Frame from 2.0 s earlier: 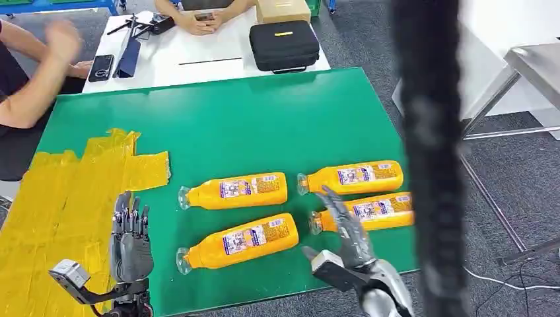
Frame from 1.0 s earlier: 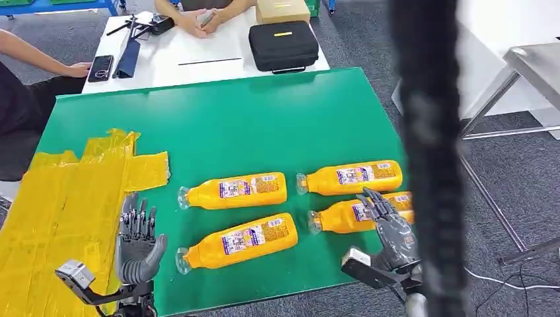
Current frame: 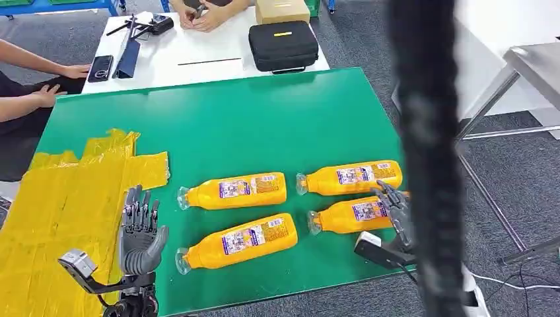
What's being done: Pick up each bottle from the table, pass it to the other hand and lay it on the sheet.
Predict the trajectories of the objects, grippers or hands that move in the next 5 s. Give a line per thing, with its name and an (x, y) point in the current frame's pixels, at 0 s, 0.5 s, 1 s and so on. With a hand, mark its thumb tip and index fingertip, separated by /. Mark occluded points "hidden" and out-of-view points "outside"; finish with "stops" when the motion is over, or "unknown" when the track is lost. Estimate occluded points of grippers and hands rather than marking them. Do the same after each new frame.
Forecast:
orange detergent bottle: (367, 213) (367, 213) (373, 215) (381, 216) (389, 221) (401, 232) (403, 231) (371, 183) (339, 134) (270, 134) (191, 146)
black smartphone: (196, 7) (202, 20) (207, 30) (215, 36) (222, 40) (224, 41) (226, 41) (225, 39) (225, 36) (222, 31) (219, 25)
left robot hand: (165, 228)/(130, 190) (163, 228)/(129, 191) (163, 228)/(130, 192) (164, 230)/(132, 194) (163, 231)/(132, 195) (163, 231)/(132, 197) (162, 229)/(133, 195) (165, 215)/(135, 178) (167, 200)/(138, 161) (176, 189)/(146, 156) (185, 179)/(156, 153)
right robot hand: (372, 240)/(374, 188) (378, 241)/(376, 192) (390, 245)/(386, 200) (397, 242)/(398, 203) (404, 242)/(409, 207) (418, 252)/(422, 217) (420, 252)/(426, 217) (378, 215)/(392, 176) (335, 177)/(358, 136) (278, 178)/(296, 136) (218, 189)/(227, 147)
left person's left hand: (82, 75)/(90, 67) (65, 82)/(76, 73) (56, 86)/(69, 78) (57, 86)/(69, 78) (60, 86)/(72, 80) (67, 86)/(80, 86) (72, 86)/(85, 91) (71, 85)/(84, 91) (69, 85)/(83, 91) (68, 84)/(81, 90) (67, 83)/(79, 88)
far person's right hand: (194, 10)/(193, 25) (199, 17)/(195, 29) (203, 22)/(197, 34) (214, 28)/(208, 38) (222, 31)/(216, 41) (222, 29)/(216, 39) (222, 28)/(217, 38) (223, 28)/(218, 37) (224, 28)/(219, 37) (226, 23)/(226, 33) (229, 18)/(235, 27)

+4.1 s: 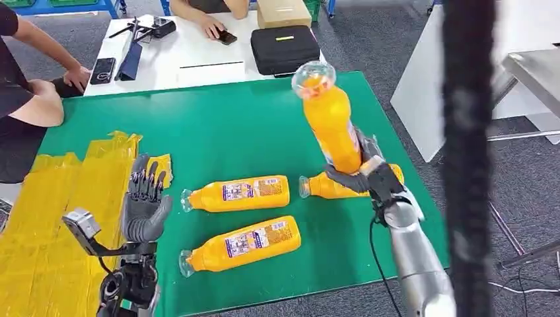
orange detergent bottle: (333, 124) (254, 137) (175, 149) (163, 169) (151, 190) (132, 199) (102, 192) (72, 184) (60, 184) (75, 196) (90, 208)
black smartphone: (225, 36) (222, 30) (219, 24) (217, 24) (216, 24) (215, 24) (216, 24) (217, 24) (216, 26) (214, 29) (212, 33)
left robot hand: (168, 197)/(138, 158) (178, 187)/(148, 155) (187, 177)/(158, 152) (183, 186)/(156, 162) (178, 195)/(154, 171) (164, 199)/(141, 173) (137, 195)/(111, 163) (111, 191)/(82, 154) (98, 192)/(71, 152) (106, 202)/(86, 163) (115, 212)/(101, 174)
right robot hand: (326, 170)/(352, 128) (266, 180)/(282, 138) (206, 191)/(213, 149) (201, 202)/(200, 162) (197, 214)/(187, 175) (198, 221)/(185, 183) (208, 223)/(198, 184) (218, 225)/(212, 184) (230, 232)/(223, 191) (243, 248)/(231, 205) (257, 263)/(238, 219)
far person's right hand: (224, 28)/(219, 37) (227, 22)/(228, 32) (229, 17)/(237, 26) (228, 17)/(235, 26) (227, 17)/(234, 26) (226, 16)/(233, 25) (228, 15)/(235, 25) (229, 15)/(236, 24) (229, 16)/(236, 25) (227, 19)/(234, 29) (225, 23)/(231, 33)

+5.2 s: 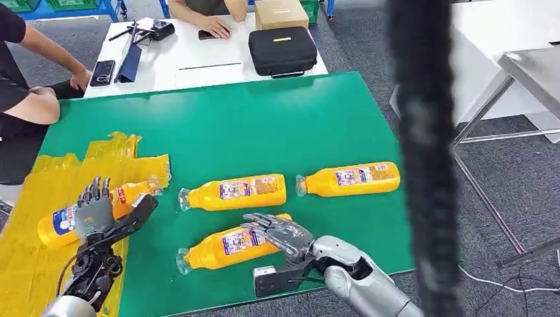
orange detergent bottle: (96, 213) (95, 213) (94, 213) (94, 213) (94, 213) (94, 213) (94, 213) (94, 213) (94, 213) (92, 207) (84, 150)
orange detergent bottle: (240, 243) (239, 243) (238, 243) (235, 237) (247, 199) (250, 158) (206, 149) (167, 174) (152, 182) (142, 186) (132, 188)
left robot hand: (118, 215)/(107, 179) (115, 204)/(103, 175) (111, 194)/(99, 171) (89, 198)/(103, 173) (65, 210)/(76, 186) (95, 203)/(98, 180) (165, 197)/(145, 163) (181, 193)/(158, 156) (178, 193)/(155, 156) (172, 196)/(149, 164) (165, 196)/(136, 171)
right robot hand: (263, 270)/(242, 225) (269, 262)/(249, 221) (275, 255)/(257, 217) (273, 250)/(257, 214) (282, 231)/(280, 186) (277, 197)/(283, 151) (236, 188)/(243, 146) (209, 211)/(210, 167) (193, 222)/(194, 179) (182, 231)/(183, 186) (178, 239)/(178, 189)
left person's right hand: outside outside outside outside outside outside outside outside outside (46, 120)/(57, 135) (62, 146)/(77, 167)

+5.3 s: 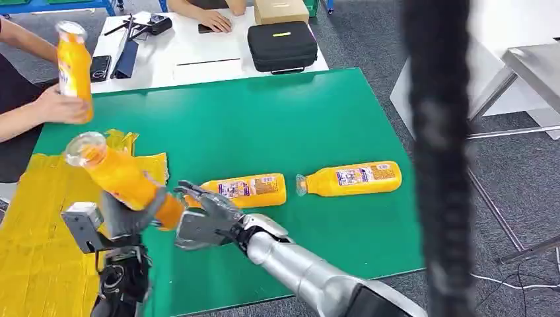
orange detergent bottle: (75, 74) (96, 70) stops
orange detergent bottle: (127, 182) (83, 180) (109, 194) (112, 195) (114, 195) (119, 202) (128, 213) (135, 223) (101, 178) (70, 113) (71, 89)
orange detergent bottle: (235, 192) (235, 192) (235, 192) (235, 192) (235, 192) (231, 192) (228, 182) (223, 143) (200, 142) (173, 153) (153, 168)
left robot hand: (163, 190)/(123, 169) (103, 194)/(74, 157) (123, 194)/(102, 172) (128, 185)/(116, 163) (134, 175)/(129, 155) (121, 173)/(131, 150) (106, 176)/(128, 149) (116, 190)/(124, 158) (157, 186)/(135, 154) (169, 176)/(143, 153) (168, 178)/(145, 151)
right robot hand: (178, 242)/(178, 187) (227, 180)/(225, 139) (229, 176)/(225, 139) (234, 193)/(234, 155) (240, 209)/(242, 171) (243, 213)/(245, 177) (246, 207)/(246, 172) (241, 182)/(248, 140) (218, 182)/(228, 141) (190, 195)/(198, 153) (177, 210)/(181, 167)
left person's right hand: (59, 87)/(87, 102) (88, 84)/(118, 99) (67, 74)/(79, 81) (65, 80)/(78, 87) (63, 86)/(77, 92) (64, 83)/(78, 92) (72, 102)/(84, 114) (98, 188)/(104, 205) (94, 157)/(99, 175) (76, 122)/(96, 130) (61, 98)/(80, 104)

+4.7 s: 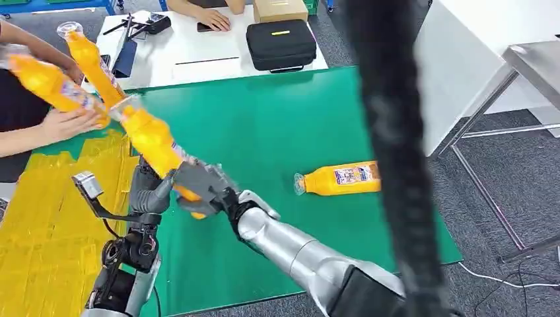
orange detergent bottle: (57, 88) (81, 89) (90, 90) (90, 90) (90, 90) (93, 91) (97, 92) (97, 92) (96, 91) (97, 92) (101, 96)
orange detergent bottle: (162, 158) (146, 175) (120, 179) (87, 175) (83, 188) (107, 203) (121, 202) (122, 200) (122, 200) (122, 200) (125, 203)
left robot hand: (173, 173)/(146, 152) (164, 182)/(144, 149) (144, 179)/(111, 154) (118, 169)/(58, 164) (116, 185)/(74, 161) (134, 204)/(118, 169) (139, 210)/(132, 173) (133, 201)/(124, 164) (126, 185)/(116, 149) (120, 172)/(113, 138) (114, 174)/(131, 142)
right robot hand: (178, 201)/(185, 158) (176, 217)/(178, 173) (179, 217)/(181, 172) (185, 207)/(190, 160) (232, 170)/(236, 124) (274, 163)/(277, 110) (313, 173)/(314, 121) (337, 182)/(338, 137) (347, 191)/(351, 152) (355, 198)/(361, 166) (356, 201)/(359, 169)
left person's right hand: (68, 109)/(95, 112) (56, 91)/(70, 98) (54, 83)/(64, 92) (59, 81)/(71, 90) (58, 82)/(72, 90) (61, 83)/(74, 91) (63, 85)/(77, 92) (63, 85)/(77, 92) (63, 84)/(76, 91) (64, 85)/(77, 92) (66, 89)/(80, 97)
far person's right hand: (223, 17)/(229, 27) (223, 17)/(229, 27) (224, 17)/(230, 27) (225, 17)/(232, 27) (225, 17)/(231, 27) (226, 20)/(232, 29) (228, 22)/(234, 32) (228, 22)/(234, 32) (228, 22)/(234, 31) (228, 22)/(234, 32) (229, 28)/(235, 39)

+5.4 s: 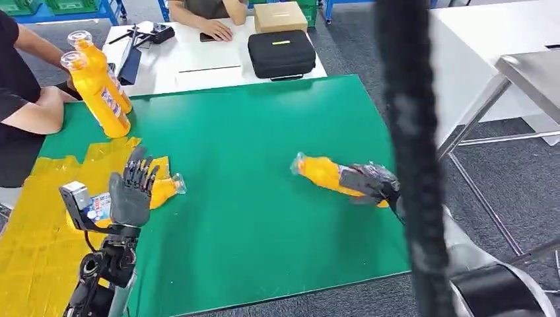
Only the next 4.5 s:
orange detergent bottle: (123, 204) (93, 189) (63, 173) (33, 158) (46, 88) (48, 74) stops
orange detergent bottle: (346, 180) (293, 175) (239, 169) (186, 164) (170, 167) (162, 175) (158, 179) (132, 174) (98, 179) (123, 190)
left robot hand: (114, 174)/(138, 148) (138, 174)/(146, 149) (163, 174)/(153, 150) (187, 174)/(160, 151) (178, 177)/(155, 135) (176, 180)/(150, 138) (179, 176)/(155, 149) (159, 180)/(132, 146) (134, 175)/(96, 146) (157, 191)/(142, 158)
right robot hand: (352, 201)/(352, 166) (299, 198)/(302, 162) (246, 196)/(253, 158) (193, 194)/(203, 154) (181, 201)/(188, 159) (175, 208)/(180, 164) (171, 214)/(174, 166) (179, 201)/(181, 149) (242, 142)/(239, 108) (273, 129)/(259, 93)
left person's right hand: (64, 89)/(77, 98) (48, 114)/(61, 130) (33, 138)/(44, 162) (17, 162)/(28, 194) (47, 106)/(62, 124) (26, 66)/(39, 81) (41, 82)/(52, 94) (44, 87)/(56, 98) stops

